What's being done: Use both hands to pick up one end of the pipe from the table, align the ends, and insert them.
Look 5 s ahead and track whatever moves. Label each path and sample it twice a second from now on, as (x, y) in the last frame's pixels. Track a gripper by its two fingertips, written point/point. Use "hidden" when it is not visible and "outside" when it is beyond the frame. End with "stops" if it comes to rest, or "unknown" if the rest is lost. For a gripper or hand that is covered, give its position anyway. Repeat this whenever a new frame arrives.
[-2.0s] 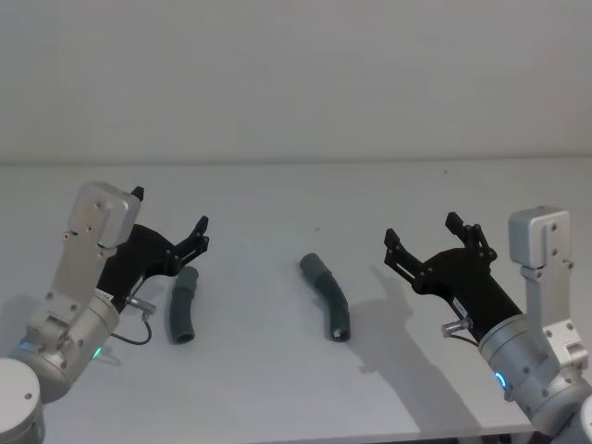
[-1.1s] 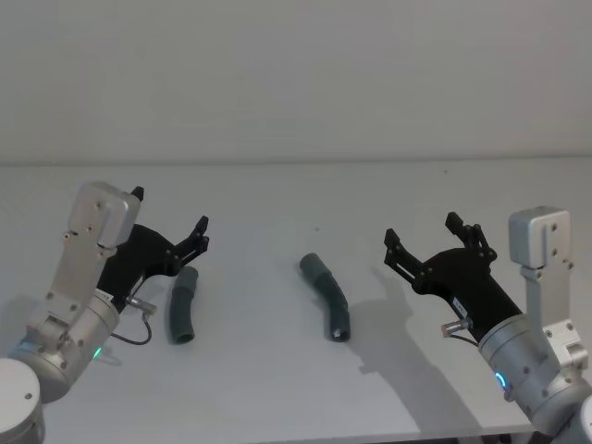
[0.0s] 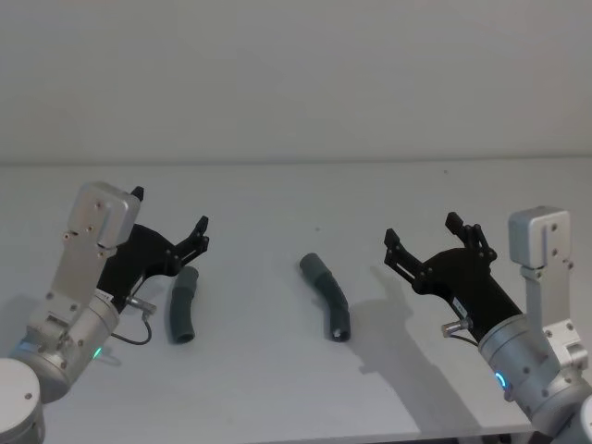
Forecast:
left gripper: (140, 188)/(204, 217) (140, 190)/(205, 219) (140, 203)/(204, 230) (141, 224)/(204, 248) (145, 243)/(207, 264) (150, 261)/(211, 279) (154, 272)/(215, 288) (158, 277)/(218, 293) (162, 280)/(218, 296) (165, 281)/(216, 295) (167, 281)/(214, 294)

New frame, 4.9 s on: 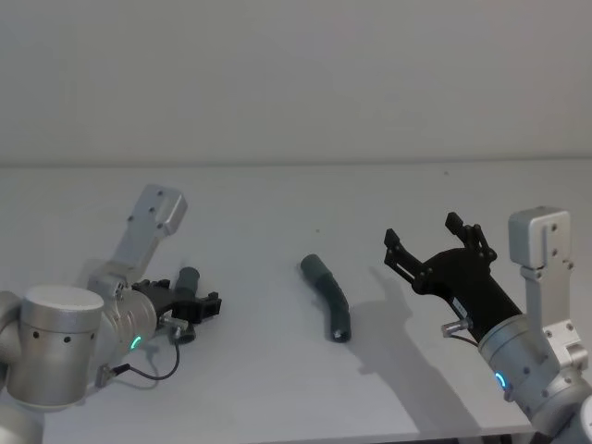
left gripper: (166, 281)/(215, 294) (169, 282)/(213, 293) (173, 283)/(210, 292) (176, 284)/(207, 291) (180, 285)/(204, 291) stops
right gripper: (389, 230)/(451, 214) (389, 230)/(451, 214) (381, 225)/(441, 208) (346, 218)/(402, 201) (322, 248)/(375, 228) (318, 255)/(371, 235) (320, 271)/(370, 248) (321, 286)/(370, 262) (316, 288)/(365, 266) (313, 291)/(363, 271) (309, 294)/(359, 275)

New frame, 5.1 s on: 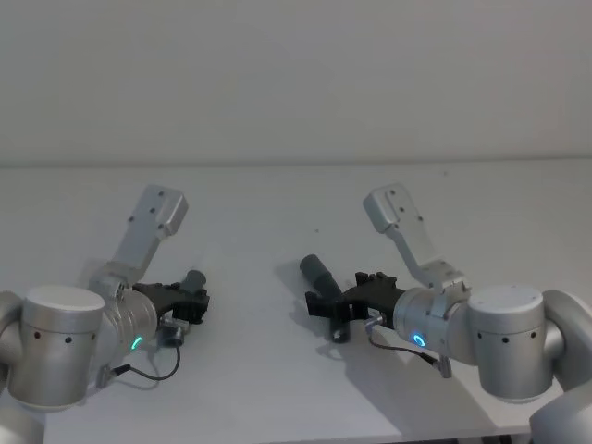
grey hose with white connector: (185, 303) (185, 303) (185, 303) (185, 303) (185, 303) (185, 303) (191, 296) (203, 275) (213, 262) (229, 270) (245, 277)
grey hose with wide socket: (330, 295) (330, 295) (331, 295) (333, 295) (334, 295) (335, 295) (341, 289) (359, 282) (378, 286) (384, 295) (389, 304)
left gripper: (183, 286)/(203, 291) (183, 286)/(203, 291) (183, 286)/(203, 291) (183, 286)/(203, 291) (183, 286)/(203, 291) (183, 286)/(203, 291) (191, 279)/(211, 287) (205, 257)/(224, 269) (217, 242)/(235, 259) (237, 251)/(253, 271) (257, 259)/(270, 283)
right gripper: (308, 295)/(358, 276) (311, 294)/(353, 278) (319, 293)/(344, 281) (327, 293)/(339, 284) (327, 293)/(340, 284) (327, 293)/(340, 284) (333, 287)/(345, 277) (352, 283)/(363, 270) (373, 291)/(382, 275) (379, 301)/(388, 284) (386, 311)/(393, 293)

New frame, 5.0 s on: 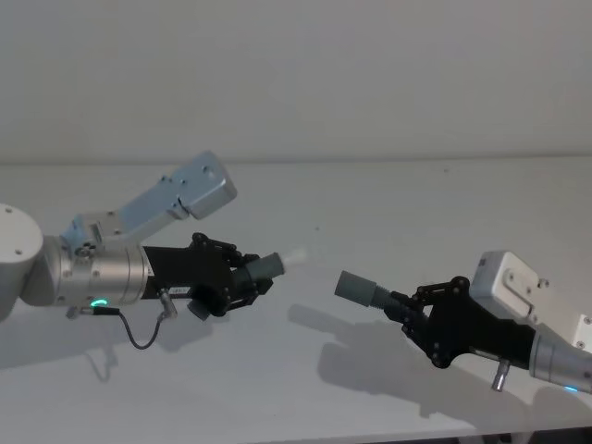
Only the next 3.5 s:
grey hose with white connector: (245, 277) (253, 282) (253, 280) (252, 280) (255, 285) (258, 287) (255, 289) (253, 291)
grey hose with wide socket: (389, 304) (382, 307) (384, 308) (384, 306) (382, 300) (382, 295) (378, 293) (374, 292)
left gripper: (257, 259)/(270, 283) (269, 265)/(280, 291) (269, 263)/(279, 290) (269, 263)/(278, 290) (275, 268)/(283, 295) (277, 270)/(285, 297) (277, 271)/(283, 299) (276, 273)/(282, 301)
right gripper: (386, 311)/(393, 293) (379, 316)/(386, 297) (382, 317)/(388, 297) (382, 315)/(387, 295) (380, 310)/(385, 289) (380, 306)/(384, 285) (376, 304)/(380, 283) (373, 303)/(375, 281)

